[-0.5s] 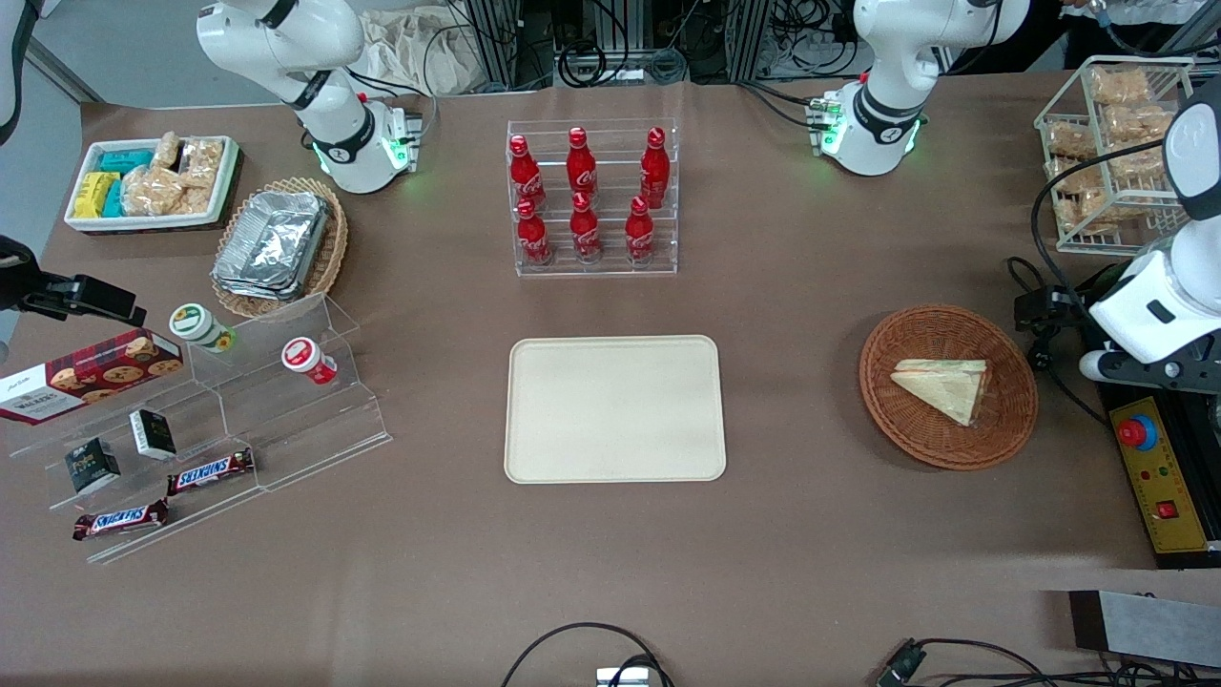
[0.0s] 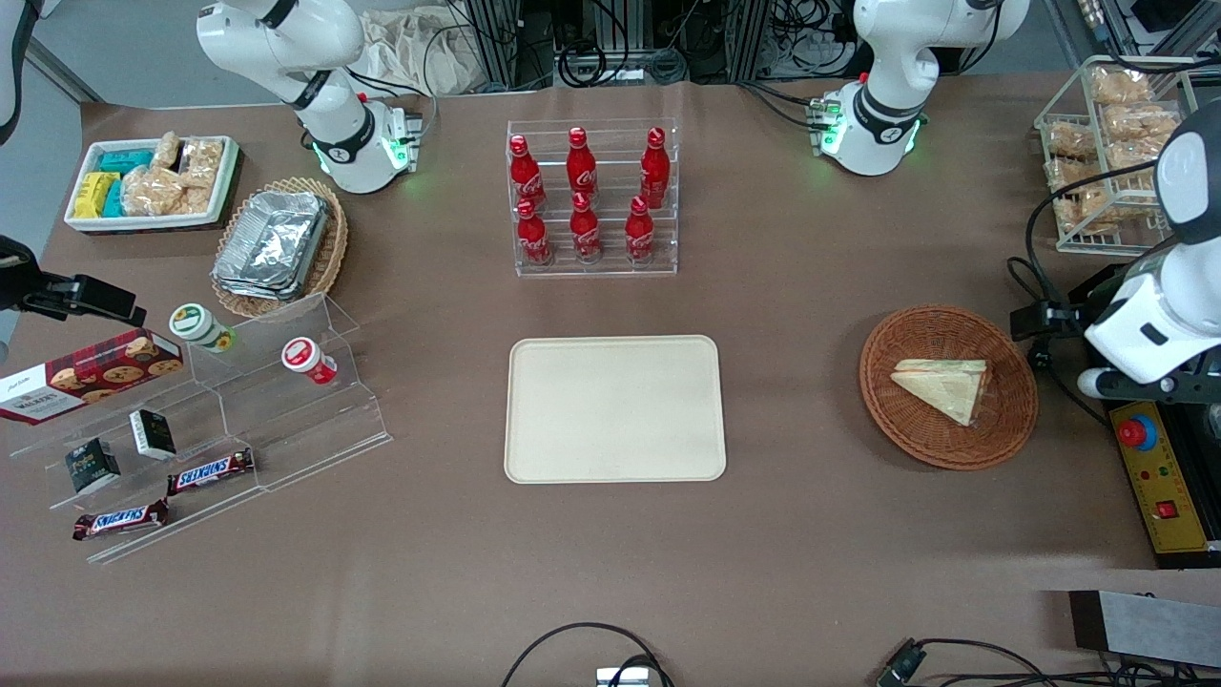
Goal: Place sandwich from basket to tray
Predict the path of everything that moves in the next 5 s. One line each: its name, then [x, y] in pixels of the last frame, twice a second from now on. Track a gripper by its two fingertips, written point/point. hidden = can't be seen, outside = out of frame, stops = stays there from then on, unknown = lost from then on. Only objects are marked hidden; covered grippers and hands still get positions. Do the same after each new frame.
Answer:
triangular sandwich: [946, 387] [946, 387] [946, 387] [945, 387] [944, 387] [943, 387] [944, 387] [941, 396] [830, 384] hidden hidden
right gripper: [1087, 374]/[1103, 351] [1033, 391]/[1037, 372] [980, 408]/[973, 393] [971, 409]/[969, 391] [962, 410]/[965, 388] [952, 410]/[962, 386] [963, 410]/[974, 387] [954, 422]/[975, 404] [793, 408]/[818, 399] [683, 412]/[714, 410] [675, 412]/[710, 412]

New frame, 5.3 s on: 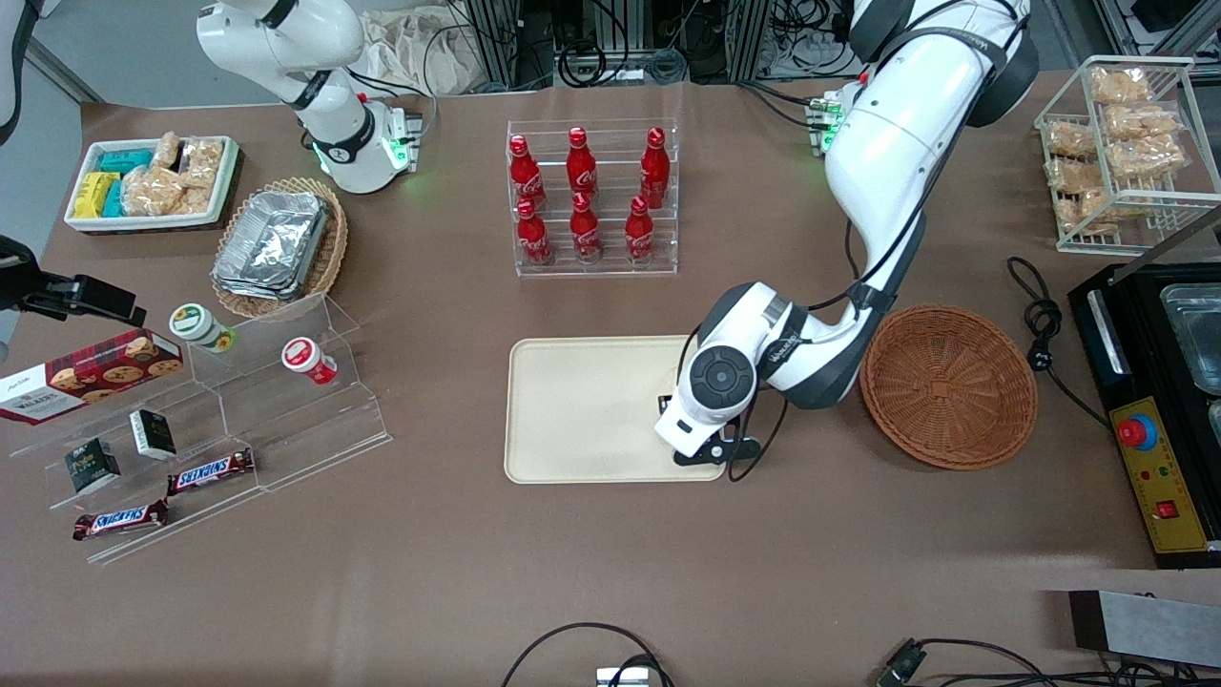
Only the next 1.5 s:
right gripper: [675, 412]/[714, 412] [769, 427]/[818, 419] [883, 386]/[936, 381] [1007, 359]/[1057, 361]

